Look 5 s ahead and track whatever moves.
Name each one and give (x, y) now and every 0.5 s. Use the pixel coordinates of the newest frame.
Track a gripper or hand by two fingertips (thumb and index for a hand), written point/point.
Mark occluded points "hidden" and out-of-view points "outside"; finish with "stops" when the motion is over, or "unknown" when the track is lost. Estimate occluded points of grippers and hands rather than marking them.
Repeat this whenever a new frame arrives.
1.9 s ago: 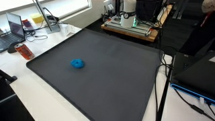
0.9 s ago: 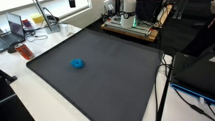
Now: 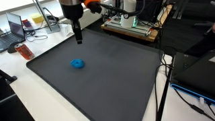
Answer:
gripper: (76, 32)/(79, 43) (75, 36)/(78, 47) (77, 37)/(79, 49) (80, 44)/(83, 54) (84, 46)/(86, 55) (87, 47)/(89, 56) (89, 49)/(91, 58) (90, 52)/(92, 60) (90, 52)/(91, 61) (90, 52)/(91, 61) (86, 51)/(87, 60)

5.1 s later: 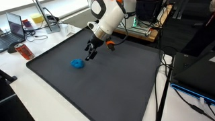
human hand: outside outside outside outside outside outside outside outside outside (212, 22)/(209, 32) (207, 17)/(203, 27)
gripper: (86, 51)/(87, 60) (87, 51)/(88, 60) (87, 51)/(88, 60) (83, 48)/(83, 58) (79, 46)/(79, 57) (76, 45)/(76, 55) (71, 44)/(70, 55) (68, 46)/(67, 57) (68, 48)/(67, 59) (68, 51)/(67, 61) (68, 54)/(66, 64)

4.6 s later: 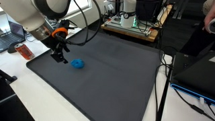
human hand: (212, 22)/(209, 32) (206, 16)/(201, 26) (200, 11)/(194, 19) (196, 7)/(189, 15) outside outside outside outside outside outside outside
gripper: (68, 52)/(67, 62) (68, 55)/(65, 64) (65, 58)/(60, 65) (65, 58)/(61, 63) (67, 56)/(65, 60) (70, 52)/(70, 54) (75, 47)/(77, 49) (81, 47)/(83, 52) (85, 46)/(86, 54) (85, 43)/(87, 53) (84, 45)/(83, 57)

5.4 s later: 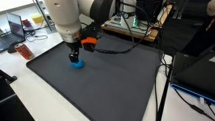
gripper: (80, 48)/(77, 60) (78, 48)/(72, 60) (81, 49)/(74, 61) (83, 51)/(76, 62) (79, 52)/(72, 64) (72, 49)/(67, 64) (63, 42)/(63, 58) (60, 34)/(67, 47) (65, 21)/(76, 28) (66, 4)/(79, 8) outside

